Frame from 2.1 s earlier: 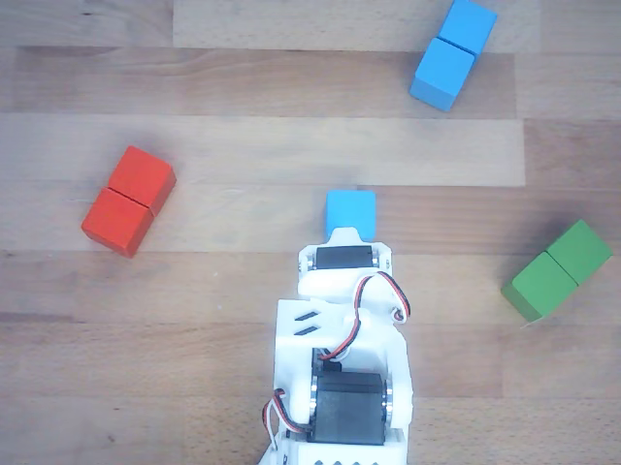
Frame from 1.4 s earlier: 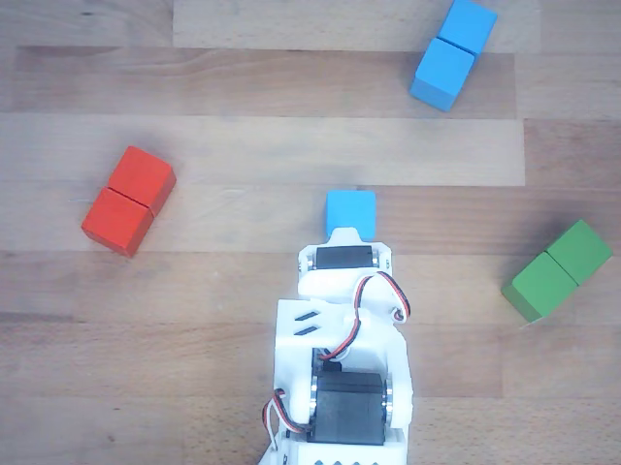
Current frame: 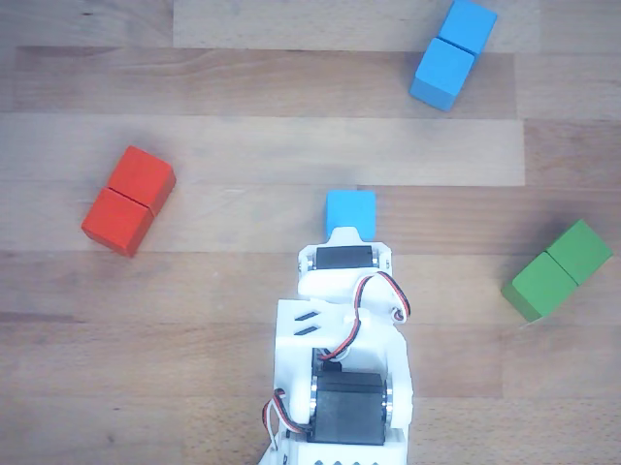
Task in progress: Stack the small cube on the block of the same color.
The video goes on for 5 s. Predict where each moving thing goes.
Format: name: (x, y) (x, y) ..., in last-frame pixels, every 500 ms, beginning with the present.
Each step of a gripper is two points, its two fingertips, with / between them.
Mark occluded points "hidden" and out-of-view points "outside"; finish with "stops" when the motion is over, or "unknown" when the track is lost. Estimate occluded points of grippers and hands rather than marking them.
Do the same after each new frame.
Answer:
white robot gripper: (344, 229)/(344, 239) (352, 193)/(351, 206) (350, 193)/(350, 219) (347, 194)/(349, 232) (343, 147)/(349, 242) (347, 167)/(350, 242) (349, 182)/(350, 241) (351, 188)/(351, 234) (355, 158)/(354, 205) (374, 104)/(371, 153) (421, 38)/(414, 87)

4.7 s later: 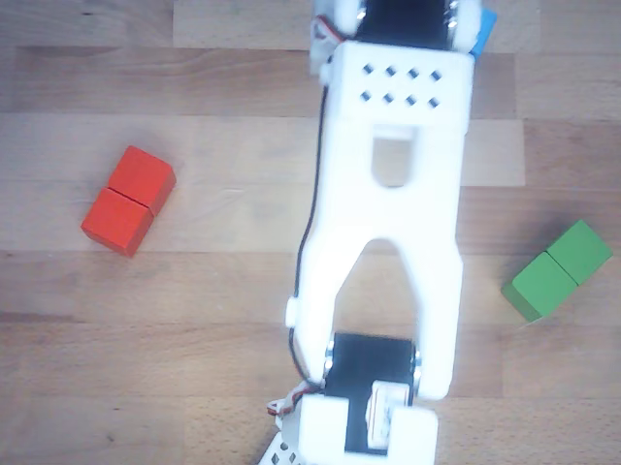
white robot gripper: (390, 68)/(386, 118) (442, 17)/(433, 66) (465, 27)/(453, 76) (465, 28)/(453, 76) (465, 29)/(453, 77) (465, 28)/(454, 77) (470, 28)/(458, 76) (476, 30)/(463, 78) (472, 29)/(458, 80) (470, 20)/(455, 82) (513, 23)/(487, 94)

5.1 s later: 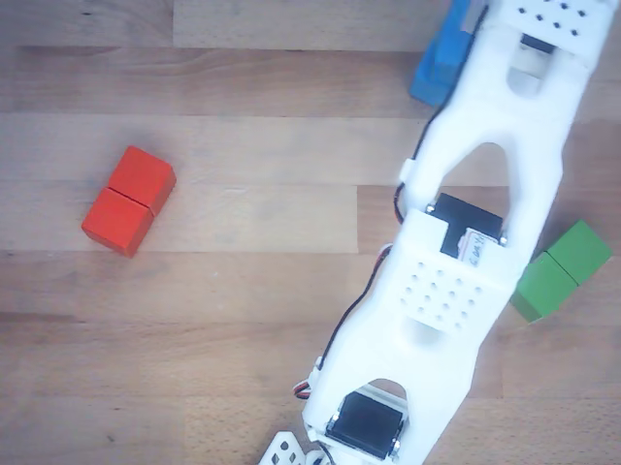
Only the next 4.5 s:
white robot gripper: (532, 29)/(503, 99) (585, 53)/(548, 120) (509, 29)/(487, 95) (409, 113)/(400, 157) (347, 169)/(345, 194) (343, 188)/(343, 203) (341, 205)/(341, 217) stops

